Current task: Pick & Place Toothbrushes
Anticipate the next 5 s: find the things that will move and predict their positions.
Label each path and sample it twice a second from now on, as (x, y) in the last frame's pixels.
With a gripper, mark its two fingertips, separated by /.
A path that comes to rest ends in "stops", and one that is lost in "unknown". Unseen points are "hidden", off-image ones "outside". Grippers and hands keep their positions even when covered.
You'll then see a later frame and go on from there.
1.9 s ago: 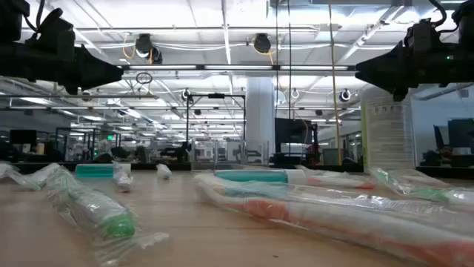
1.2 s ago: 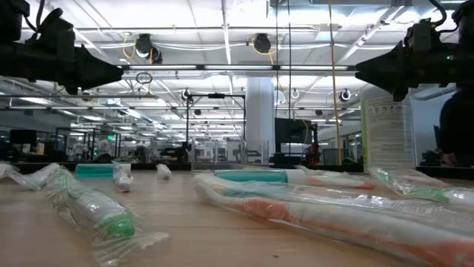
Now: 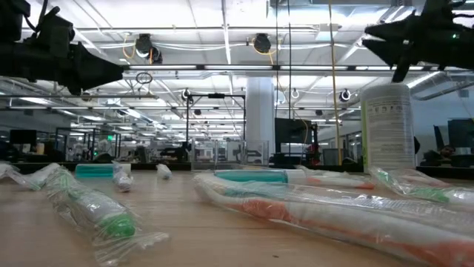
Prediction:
wrapped green and white toothbrush: (43, 177) (43, 177) (43, 177) (43, 177) (43, 177) (44, 176) (48, 176) (48, 176) (46, 177) (54, 177) (58, 176)
robot's left gripper: (123, 76)/(123, 70) (127, 72)/(129, 67) (133, 97)/(139, 96) (51, 120)/(68, 125) (44, 128)/(67, 130) (14, 169)/(41, 171) (23, 165)/(48, 166) (54, 166)/(77, 165) (44, 168)/(67, 168) (80, 167)/(100, 164) (84, 168)/(102, 166)
robot's right gripper: (364, 34)/(362, 44) (352, 66)/(351, 73) (348, 78)/(348, 83) (345, 73)/(345, 77) (345, 69)/(345, 73) (345, 70)/(345, 74) stops

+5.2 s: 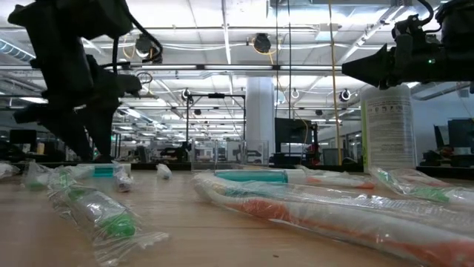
wrapped green and white toothbrush: (59, 176) (56, 176) (43, 179) (104, 145) (164, 112) (203, 105) (205, 130) (204, 138) (210, 138) (215, 138) (215, 138)
robot's left gripper: (87, 157)/(104, 153) (61, 168)/(82, 165) (56, 183)/(69, 183) (109, 135)/(112, 134) (187, 62)/(190, 61) (210, 94)/(212, 94) (211, 112)/(214, 112) (211, 118)/(214, 119) (188, 109)/(198, 112) (138, 134)/(136, 138) (124, 161)/(111, 164)

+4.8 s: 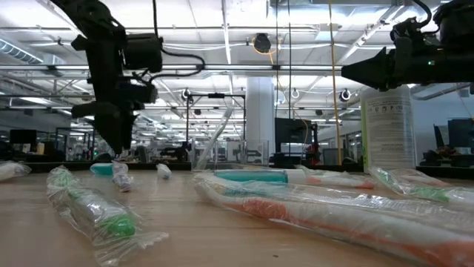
teal tube with white cap: (108, 169) (101, 170) (101, 169) (101, 169) (108, 166) (119, 160) (130, 154) (163, 144) (200, 133) (238, 122) (236, 132)
robot's left gripper: (127, 150)/(118, 153) (118, 175)/(106, 178) (131, 158)/(121, 160) (113, 158)/(89, 160) (115, 170)/(90, 174) (109, 172)/(93, 174) (135, 160)/(127, 163) (243, 66)/(245, 66) (237, 89)/(241, 88) (236, 112)/(241, 111) (232, 118)/(237, 117)
robot's right gripper: (344, 77)/(344, 80) (344, 78)/(344, 81) (344, 78)/(344, 81) (344, 79)/(344, 82) (346, 91)/(345, 94) stops

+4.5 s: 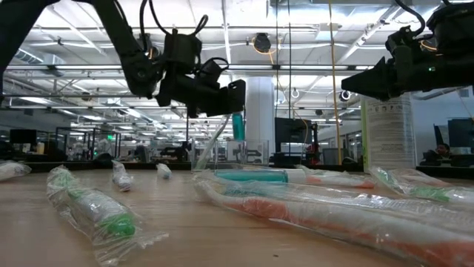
teal tube with white cap: (238, 122) (236, 132) (234, 142) (232, 152) stops
robot's left gripper: (236, 112)/(241, 111) (232, 118)/(237, 117) (231, 134)/(237, 133) (232, 134)/(240, 133) (232, 114)/(240, 113) (211, 80)/(218, 78) (153, 66)/(157, 62) (140, 90)/(141, 88) (138, 97)/(140, 95) (139, 97)/(139, 96) (154, 78)/(155, 76)
robot's right gripper: (345, 90)/(345, 93) (345, 91)/(345, 94) (345, 90)/(345, 92) (345, 90)/(345, 92) (345, 90)/(345, 92) (345, 90)/(345, 94) (345, 86)/(345, 91) (344, 79)/(344, 84) (348, 50)/(351, 56) (340, 58)/(338, 70) (302, 102)/(306, 110)

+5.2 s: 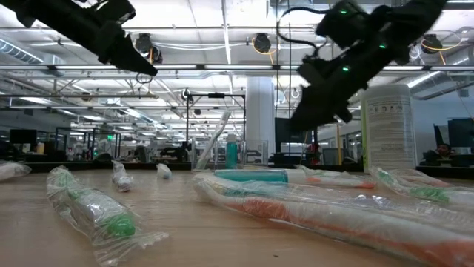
wrapped green and white toothbrush: (323, 174) (323, 174) (323, 174) (318, 170) (311, 165) (300, 148) (270, 86) (249, 96) (255, 134) (253, 141) (250, 140)
robot's left gripper: (157, 73)/(157, 73) (158, 74)/(159, 74) (157, 76)/(158, 75) (155, 81)/(155, 79) (155, 81)/(155, 79) (155, 80)/(155, 79) (158, 76)/(158, 76) (166, 57)/(167, 57) (166, 58)/(167, 57) (159, 69)/(160, 63) (140, 99)/(149, 90)
robot's right gripper: (291, 125)/(298, 129) (304, 171)/(312, 170) (301, 151)/(306, 151) (314, 161)/(321, 160) (320, 176)/(322, 175) (283, 136)/(283, 136) (264, 54)/(264, 54) (253, 84)/(253, 84) (253, 118)/(253, 118) (253, 120)/(258, 118) (250, 82)/(258, 79)

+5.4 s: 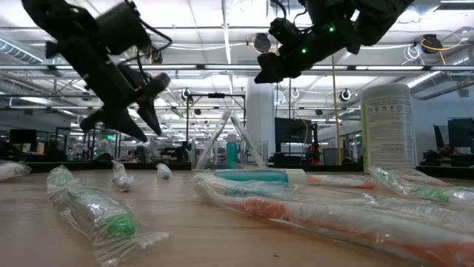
wrapped blue and white toothbrush: (164, 171) (162, 172) (160, 173) (158, 167) (162, 128) (194, 84) (210, 108) (211, 119) (211, 131) (211, 137) (211, 137)
robot's left gripper: (149, 141)/(162, 134) (154, 167)/(168, 161) (159, 169)/(171, 164) (170, 174)/(172, 173) (188, 99)/(189, 99) (199, 56)/(199, 55) (217, 90)/(218, 90) (219, 112)/(221, 112) (215, 112)/(218, 113) (209, 108)/(217, 108) (216, 92)/(221, 90)
robot's right gripper: (259, 81)/(265, 79) (259, 83)/(266, 81) (260, 82)/(266, 80) (260, 83)/(266, 80) (261, 87)/(267, 84) (261, 87)/(267, 85) (261, 87)/(267, 84) (259, 89)/(265, 87) (248, 90)/(251, 92) (271, 117)/(274, 120) (296, 121)/(293, 129)

